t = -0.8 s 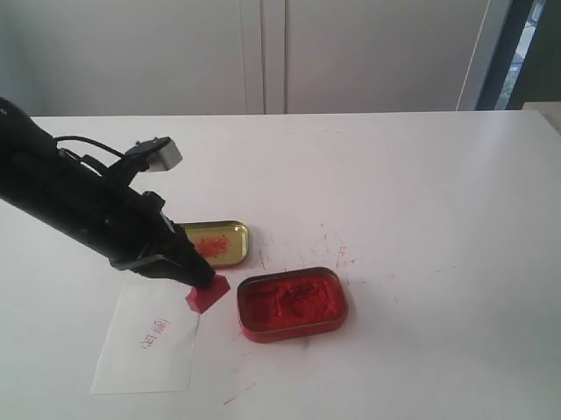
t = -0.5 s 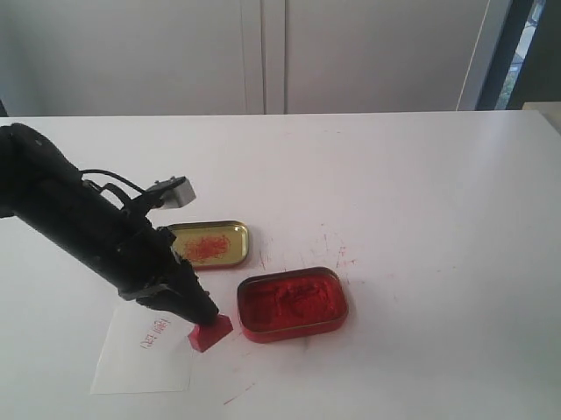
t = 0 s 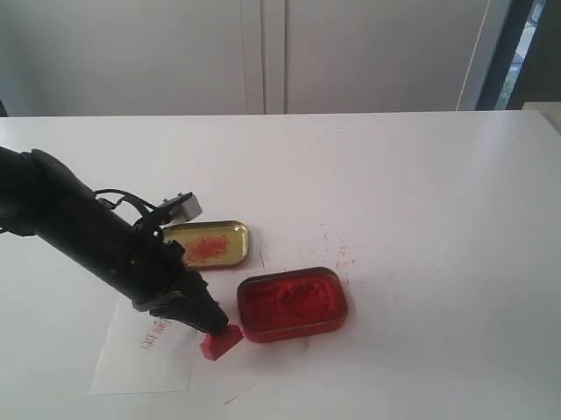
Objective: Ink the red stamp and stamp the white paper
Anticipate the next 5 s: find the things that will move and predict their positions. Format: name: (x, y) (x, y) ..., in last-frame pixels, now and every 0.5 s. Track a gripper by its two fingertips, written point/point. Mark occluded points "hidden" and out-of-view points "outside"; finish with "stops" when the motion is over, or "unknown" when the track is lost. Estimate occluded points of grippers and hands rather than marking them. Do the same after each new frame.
robot's left gripper: (220, 334)/(229, 334) (220, 338)/(229, 338) (218, 335)/(230, 335) (204, 303)/(224, 307) (190, 283)/(196, 284) (179, 270)/(181, 269) (82, 272)/(85, 272) (49, 265)/(53, 265) (10, 300)/(14, 300) outside outside

